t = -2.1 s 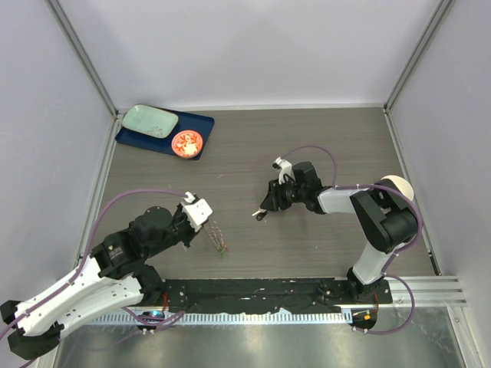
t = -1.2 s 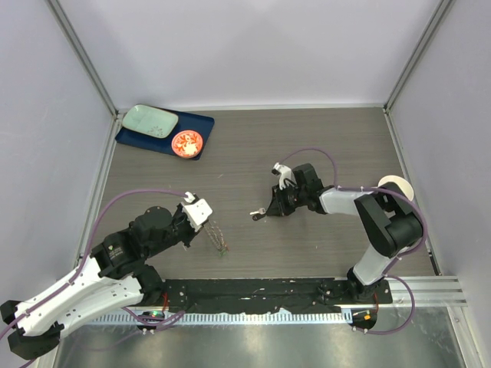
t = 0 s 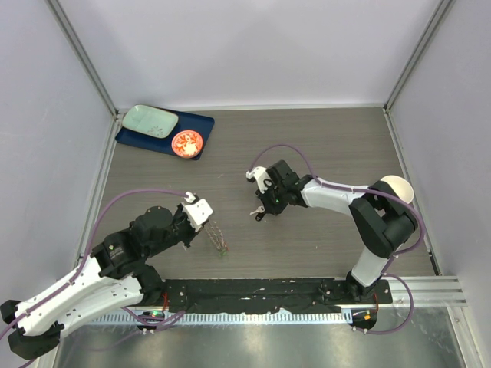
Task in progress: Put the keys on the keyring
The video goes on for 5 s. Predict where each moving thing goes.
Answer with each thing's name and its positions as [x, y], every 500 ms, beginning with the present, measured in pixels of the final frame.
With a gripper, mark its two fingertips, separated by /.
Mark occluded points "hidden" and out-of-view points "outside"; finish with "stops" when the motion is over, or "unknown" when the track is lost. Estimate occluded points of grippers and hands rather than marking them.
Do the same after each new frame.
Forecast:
large keyring with green tag: [216, 236] [216, 236] [216, 236] [230, 235] [248, 233] [252, 231] [252, 234] [253, 234] [255, 233] [258, 233] [259, 236]
robot's left gripper: [208, 219]/[208, 219] [208, 219]/[208, 219] [209, 220]/[209, 220] [225, 226]/[225, 226] [244, 225]/[244, 225] [251, 218]/[251, 218] [255, 221]/[255, 221] stops
robot's right gripper: [267, 212]/[267, 211] [266, 212]/[267, 211] [267, 210]/[267, 210] [260, 207]/[260, 207] [260, 213]/[260, 213] [264, 222]/[264, 222] stops

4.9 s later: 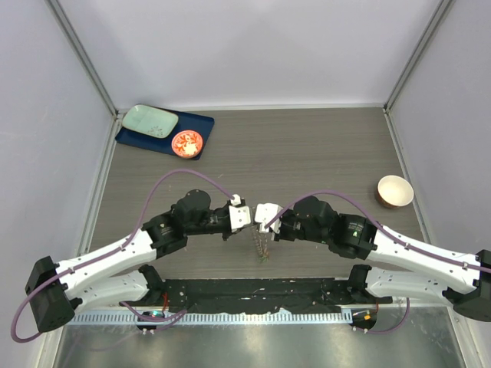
large keyring with green tag: [259, 235] [258, 237] [259, 238] [259, 240] [257, 239] [257, 241] [257, 241] [257, 241] [259, 245] stops
robot's left gripper: [257, 222]/[257, 222] [255, 225]/[255, 225] [256, 226]/[256, 226] [253, 228]/[253, 228] [253, 228]/[254, 228] [253, 230]/[253, 230] [253, 230]/[253, 230] [254, 230]/[254, 230] [256, 234]/[256, 234] stops
robot's right gripper: [265, 222]/[265, 222] [266, 223]/[266, 223] [266, 224]/[266, 224] [267, 228]/[267, 228] [263, 230]/[263, 230] [263, 230]/[263, 230] [262, 230]/[262, 230] [262, 230]/[262, 230] [264, 233]/[264, 233] [264, 236]/[264, 236] [266, 232]/[266, 232]

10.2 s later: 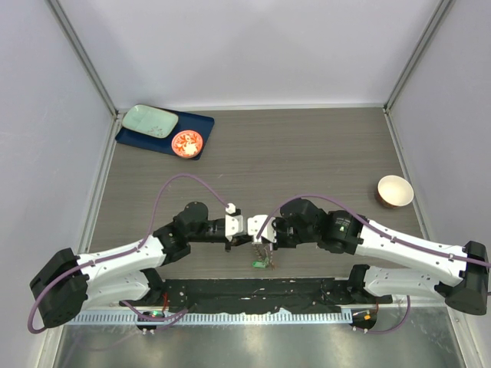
large keyring with green tag: [263, 246] [260, 245] [257, 244] [255, 241] [255, 241] [256, 242] [257, 242] [259, 244] [262, 246] stops
robot's left gripper: [262, 237]/[262, 237] [263, 234]/[263, 234] [257, 232]/[257, 232] [253, 230]/[253, 230] [254, 230]/[254, 230] [255, 231]/[255, 232] [256, 232]/[256, 232] [259, 234]/[259, 234] [262, 238]/[262, 238] stops
robot's right gripper: [267, 237]/[267, 237] [267, 235]/[267, 235] [263, 236]/[264, 224] [266, 228]/[269, 217] [261, 233]/[263, 223] [262, 231]/[262, 227] [262, 232]/[262, 232] [264, 233]/[264, 233] [267, 237]/[267, 237] stops

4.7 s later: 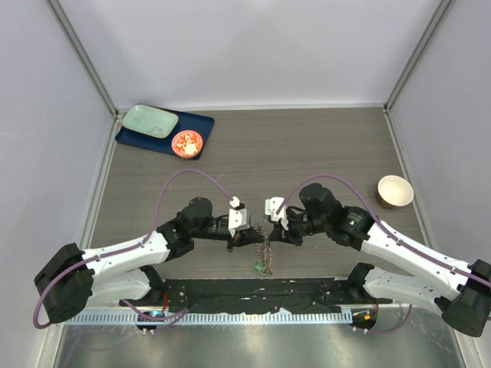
large keyring with green tag: [263, 249] [263, 248] [263, 247] [259, 245] [255, 243] [253, 242] [255, 244] [257, 245] [258, 245] [254, 238] [251, 235]
key with black tag: hidden hidden [252, 220] [250, 226] hidden hidden hidden hidden hidden hidden [260, 248]
robot's left gripper: [264, 240]/[264, 241] [264, 240]/[264, 240] [264, 236]/[264, 236] [255, 233]/[255, 233] [252, 232]/[252, 232] [252, 231]/[252, 231] [253, 233]/[253, 233] [257, 234]/[257, 235] [257, 233]/[257, 233] [253, 226]/[253, 226] [250, 223]/[250, 223]
robot's right gripper: [269, 238]/[269, 238] [268, 238]/[268, 238] [265, 235]/[265, 233] [263, 226]/[264, 218] [259, 232]/[260, 225] [257, 231]/[257, 227] [259, 232]/[259, 232] [261, 234]/[261, 234] [262, 233]/[262, 233] stops

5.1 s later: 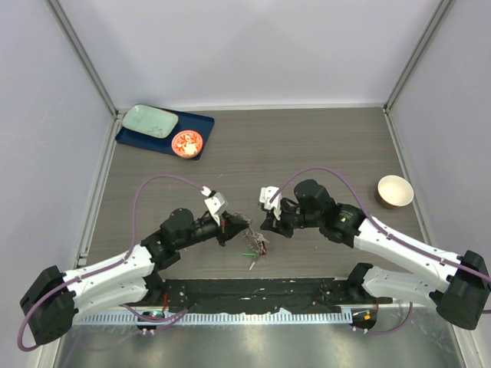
large keyring with green tag: [251, 235] [223, 228] [198, 228] [195, 229] [193, 230] [192, 230] [192, 230] [197, 231] [195, 230] stops
key with black tag: [260, 247] [262, 245] hidden hidden hidden hidden hidden hidden hidden [262, 225] [262, 225]
robot's left gripper: [247, 222]/[247, 222] [209, 208]/[209, 208] [186, 212]/[186, 212] stops
robot's right gripper: [261, 226]/[261, 226] [261, 228]/[270, 219] [258, 249]/[266, 241] [258, 240]/[259, 239] [263, 213]/[263, 213] [272, 225]/[272, 225] [278, 220]/[278, 220] [259, 228]/[263, 223] [265, 216]/[271, 213] [265, 214]/[270, 214] [261, 213]/[266, 213]

